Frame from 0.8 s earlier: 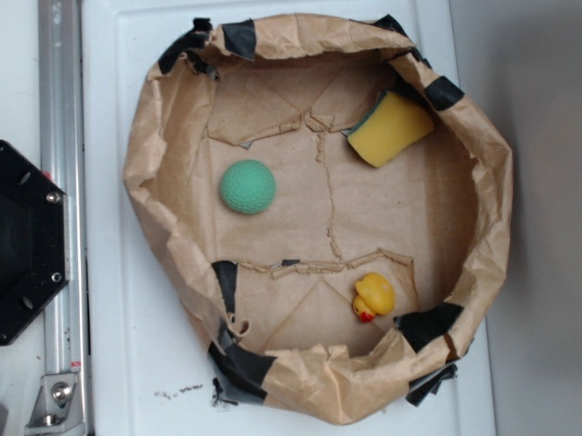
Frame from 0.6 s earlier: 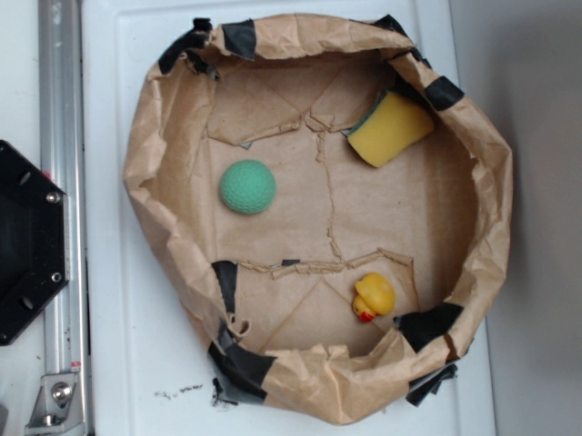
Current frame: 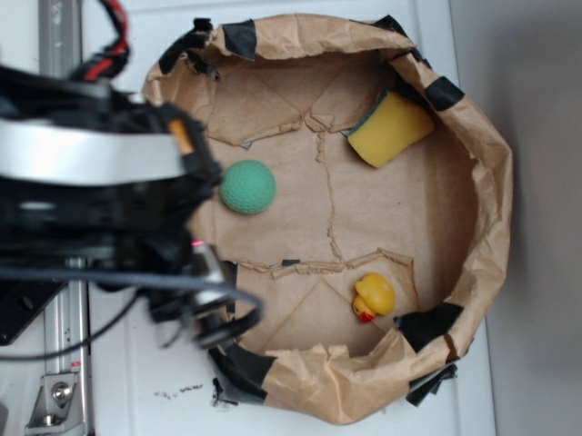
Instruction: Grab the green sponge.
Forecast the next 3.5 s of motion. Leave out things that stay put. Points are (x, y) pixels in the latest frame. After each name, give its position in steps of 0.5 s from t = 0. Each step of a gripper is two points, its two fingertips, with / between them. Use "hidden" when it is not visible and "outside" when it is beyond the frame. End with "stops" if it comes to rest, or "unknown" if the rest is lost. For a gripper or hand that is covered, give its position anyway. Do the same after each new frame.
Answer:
yellow and green sponge: (390, 128) (390, 128) (390, 128) hidden hidden hidden hidden (360, 196)
black robot gripper: (150, 159)/(182, 259) (268, 133)/(301, 213) (356, 93)/(387, 162) (368, 93)/(398, 158) (375, 96)/(403, 157) (376, 111)/(396, 157) (373, 138)/(384, 173) (357, 174)/(353, 219)

